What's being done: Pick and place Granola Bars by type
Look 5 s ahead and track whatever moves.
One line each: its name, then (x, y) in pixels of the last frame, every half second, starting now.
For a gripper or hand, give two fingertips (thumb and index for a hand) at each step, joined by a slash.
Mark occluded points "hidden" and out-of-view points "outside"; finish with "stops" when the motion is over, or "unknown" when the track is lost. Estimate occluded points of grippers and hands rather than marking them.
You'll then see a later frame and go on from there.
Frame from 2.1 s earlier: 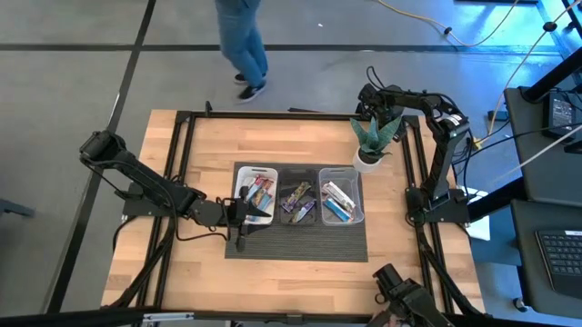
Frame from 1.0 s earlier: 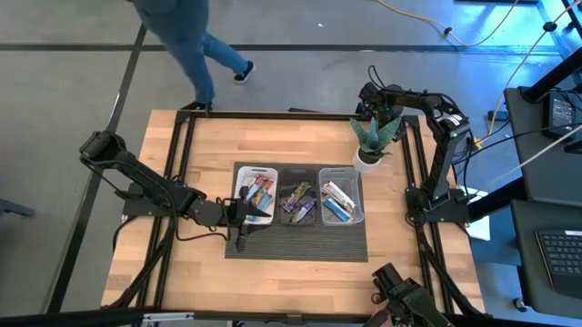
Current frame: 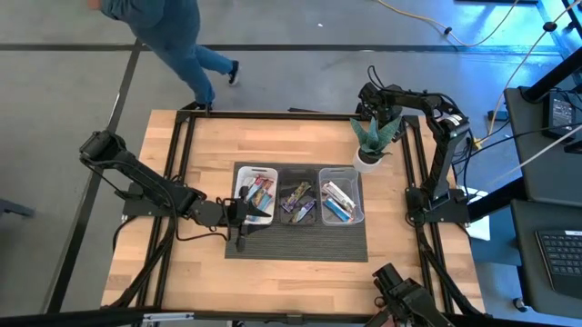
hand on the left: (89, 2)/(89, 9) (91, 5)/(93, 13) (91, 4)/(93, 12) (90, 3)/(91, 10) outside (63, 10)/(55, 19) (63, 6)/(56, 13) outside outside outside outside
robot's left gripper: (271, 217)/(271, 225) (271, 217)/(271, 225) (271, 217)/(271, 225) (271, 217)/(271, 225) (271, 217)/(271, 225) (271, 217)/(271, 226) (270, 225)/(269, 233) stops
robot's right gripper: (380, 133)/(384, 136) (380, 133)/(384, 136) (380, 133)/(384, 136) (380, 132)/(384, 135) (380, 132)/(384, 135) (382, 130)/(385, 134) (382, 129)/(386, 132) (380, 130)/(385, 132) (375, 127)/(380, 128) (352, 96)/(357, 96) (314, 116)/(318, 113)

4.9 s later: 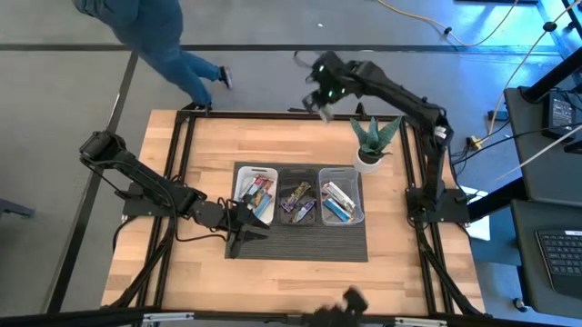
tan-wrapped granola bar: (326, 114) (303, 201) (295, 200) (295, 201) (295, 204) (327, 198) (337, 196) stops
hand on the left: outside outside (15, 10)/(20, 20) (62, 102)/(72, 107) outside outside outside outside outside outside outside
robot's left gripper: (269, 228)/(268, 237) (269, 228)/(268, 237) (269, 229)/(268, 237) (269, 229)/(268, 237) (269, 229)/(268, 237) (265, 226)/(261, 234) (242, 190)/(240, 198) (236, 175)/(235, 182) (232, 169)/(232, 176) stops
robot's right gripper: (315, 100)/(319, 97) (333, 173)/(337, 168) (342, 190)/(346, 186) (336, 191)/(341, 186) (331, 193)/(336, 186) (334, 202)/(337, 192) (354, 223)/(353, 213) (371, 219)/(368, 210) (382, 217)/(377, 208) (381, 217)/(377, 208) (376, 217)/(372, 208)

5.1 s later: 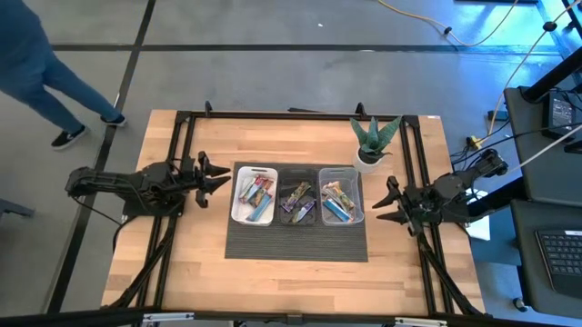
robot's right gripper: (376, 217)/(372, 208) (371, 211)/(369, 202) (373, 215)/(370, 205) (382, 233)/(376, 224) (375, 220)/(371, 210) (365, 203)/(364, 193) (362, 185)/(363, 175) stops

